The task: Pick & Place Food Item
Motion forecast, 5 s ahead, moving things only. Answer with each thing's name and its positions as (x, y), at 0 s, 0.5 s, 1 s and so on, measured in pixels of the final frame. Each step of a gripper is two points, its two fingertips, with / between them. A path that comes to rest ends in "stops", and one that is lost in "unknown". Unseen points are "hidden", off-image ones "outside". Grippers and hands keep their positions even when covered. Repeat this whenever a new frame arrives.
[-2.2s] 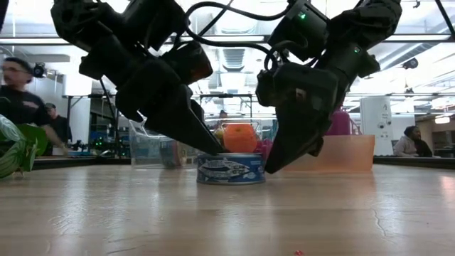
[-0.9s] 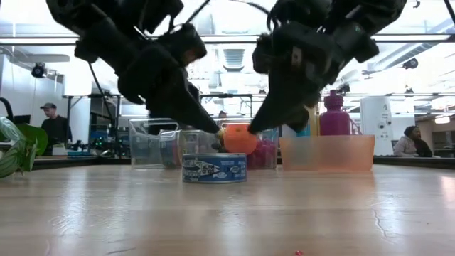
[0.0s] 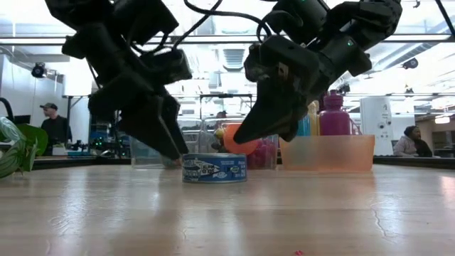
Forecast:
blue tuna can: (215, 168) (215, 168) (221, 168) (226, 168) (234, 167) (237, 167) (229, 168) (221, 168) (220, 166) (220, 165) (216, 155)
robot's left gripper: (187, 153)/(176, 159) (193, 170)/(182, 179) (203, 162)/(194, 169) stops
robot's right gripper: (236, 140)/(236, 140) (237, 159)/(237, 159) (245, 160)/(245, 160) (244, 144)/(244, 144) (260, 140)/(260, 140) (275, 156)/(275, 156) (260, 171)/(260, 171) (253, 168)/(253, 168) (247, 162)/(247, 162) (240, 152)/(240, 152) (233, 143)/(233, 143)

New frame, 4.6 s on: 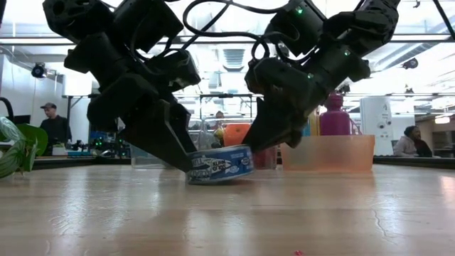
blue tuna can: (220, 164) (216, 153) (252, 148) (297, 146) (339, 145) (332, 145) (309, 145) (309, 146) (327, 146) (335, 146) (337, 146)
robot's left gripper: (205, 161)/(196, 167) (205, 161)/(196, 167) (214, 150)/(213, 156) (215, 151)/(212, 156) (214, 151)/(211, 156) (215, 145)/(212, 148) (207, 143)/(201, 138) (203, 78)/(200, 57) (202, 68)/(200, 46) (207, 59)/(205, 35) (207, 59)/(205, 35)
robot's right gripper: (239, 151)/(239, 151) (230, 140)/(230, 140) (215, 108)/(215, 108) (215, 113)/(215, 113) (210, 95)/(210, 95) (263, 68)/(263, 68) (349, 51)/(349, 51) (372, 58)/(372, 58) (377, 49)/(377, 49) (391, 19)/(391, 19) (414, 13)/(414, 13)

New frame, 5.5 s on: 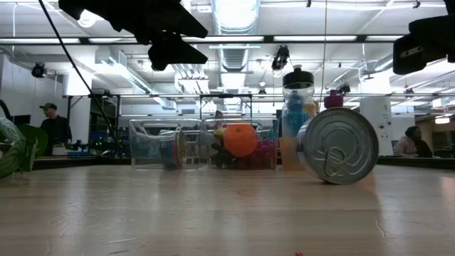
robot's left gripper: (207, 60)/(205, 36) (215, 53)/(215, 27) (240, 79)/(248, 59) (262, 91)/(277, 71) (259, 91)/(274, 78) (258, 92)/(276, 73) (273, 98)/(294, 80) (295, 99)/(322, 81) (313, 114)/(346, 100) (308, 131)/(342, 124) (314, 144)/(349, 142)

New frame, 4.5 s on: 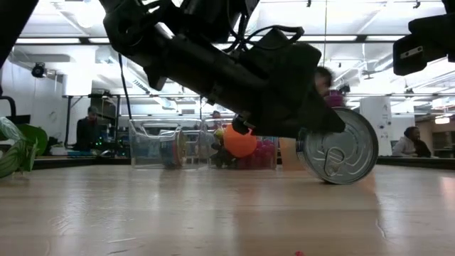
blue tuna can: (337, 146) (337, 146) (331, 146) (327, 146) (329, 143) (330, 126) (302, 90) (237, 58) (195, 75) (188, 102) (191, 132)
robot's left gripper: (308, 131)/(342, 124) (314, 144)/(349, 142) (320, 144)/(340, 143) (324, 144)/(336, 143) (325, 142)/(337, 140) (327, 129)/(340, 126) (301, 90)/(311, 86) (236, 61)/(245, 57) (194, 75)/(203, 74) (182, 103)/(190, 102) (189, 130)/(197, 129)

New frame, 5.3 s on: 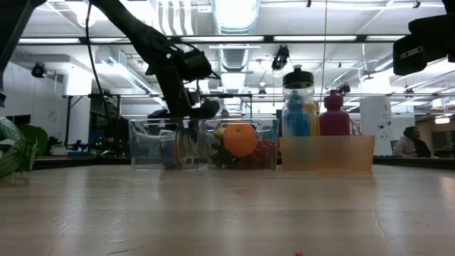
robot's left gripper: (189, 142)/(197, 141) (188, 154)/(198, 153) (182, 154)/(203, 152) (183, 143)/(204, 141) (185, 110)/(205, 105) (208, 64)/(221, 56) (239, 15)/(239, 14) outside outside (102, 19)/(102, 19) (100, 50)/(100, 50)

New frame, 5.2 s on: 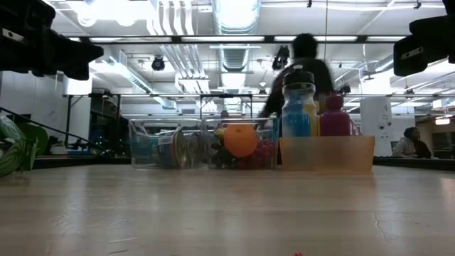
robot's right gripper: (412, 28)/(412, 28) (412, 28)/(412, 28) (412, 28)/(412, 28) (410, 14)/(410, 14) (370, 38)/(370, 38) (362, 62)/(362, 62) (375, 50)/(375, 50) stops

